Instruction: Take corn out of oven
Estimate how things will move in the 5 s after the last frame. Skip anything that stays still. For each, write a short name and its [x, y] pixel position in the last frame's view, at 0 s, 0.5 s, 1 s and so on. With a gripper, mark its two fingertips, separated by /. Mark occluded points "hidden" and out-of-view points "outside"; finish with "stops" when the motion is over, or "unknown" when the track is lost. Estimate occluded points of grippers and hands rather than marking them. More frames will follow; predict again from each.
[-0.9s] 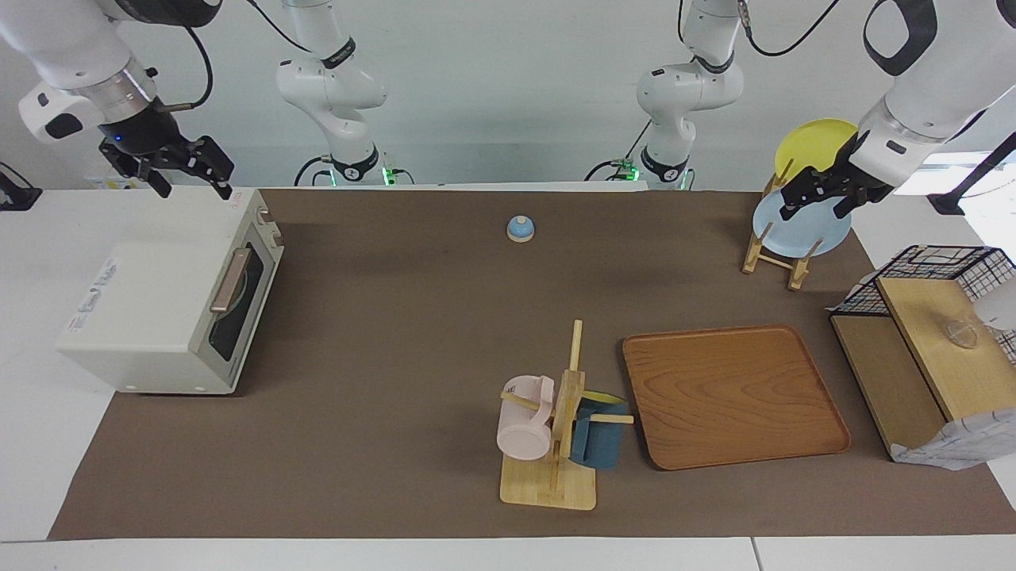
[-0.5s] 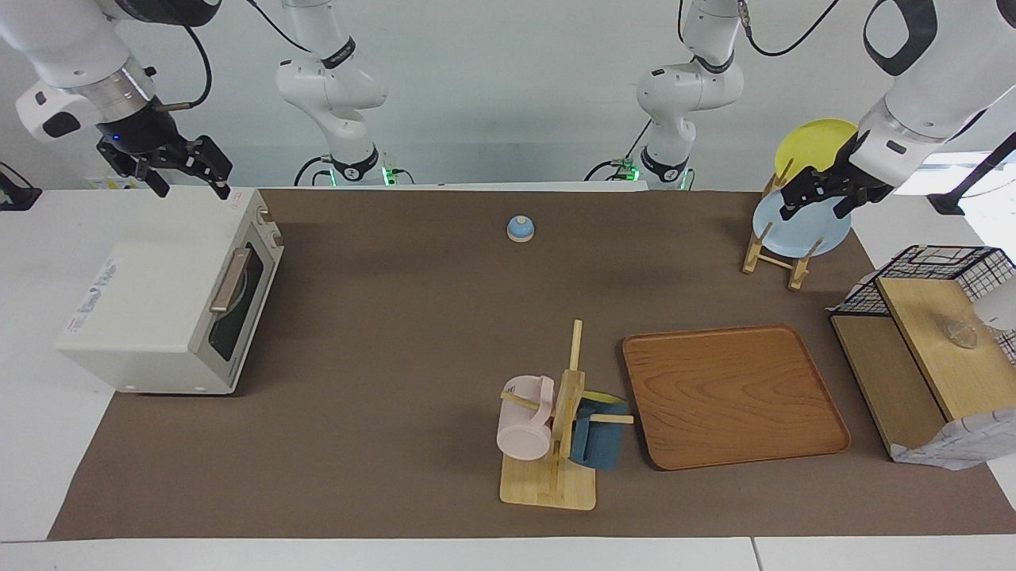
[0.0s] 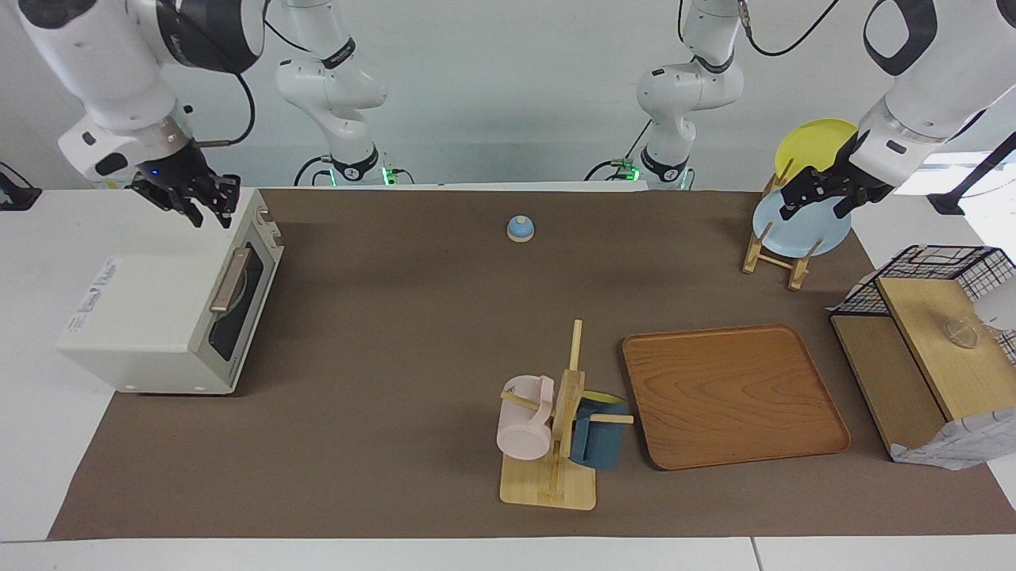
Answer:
pale green plate: hidden hidden hidden [241, 295] [241, 295] [241, 295] [241, 295] [246, 295] [328, 302] [504, 312] [529, 326]
yellow corn cob: hidden hidden hidden [243, 287] [243, 287] [243, 287] [243, 287] [247, 288] [327, 296] [502, 309] [532, 321]
robot's left gripper: [787, 216]/[838, 213] [787, 216]/[838, 213] [787, 216]/[838, 213] [787, 216]/[838, 213] [787, 216]/[838, 213] [787, 216]/[838, 213] [787, 216]/[838, 213] [787, 216]/[838, 213] [787, 216]/[838, 213] [786, 214]/[836, 211] [768, 219]/[815, 212]
robot's right gripper: [198, 223]/[226, 224] [215, 262]/[216, 262] [240, 280]/[240, 280] [266, 289]/[266, 289] [338, 348]/[338, 348] [337, 321]/[351, 325] [278, 304]/[305, 307] [283, 304]/[287, 304] [377, 296]/[378, 296] [554, 317]/[555, 317] [557, 329]/[578, 333]

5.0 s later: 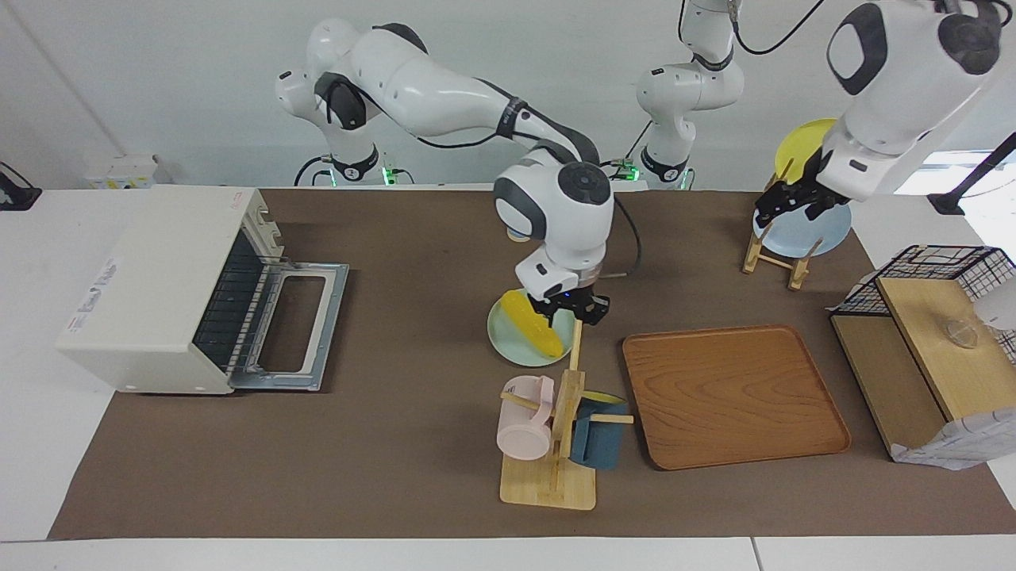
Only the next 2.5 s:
white toaster oven: [184, 293] [184, 293] [184, 293] [175, 294] [156, 295] [156, 295]
yellow corn cob: [533, 322] [533, 322] [533, 322] [554, 327] [665, 358] [700, 390]
robot's left gripper: [764, 223]/[810, 215] [593, 286]/[626, 269] [526, 337]/[554, 315] [540, 342]/[558, 329] [687, 381]/[709, 371] [712, 388]/[752, 371]
robot's right gripper: [551, 326]/[575, 331] [372, 336]/[381, 337] [342, 327]/[342, 327] [281, 309]/[282, 309] [206, 278]/[211, 278] [217, 206]/[254, 207]

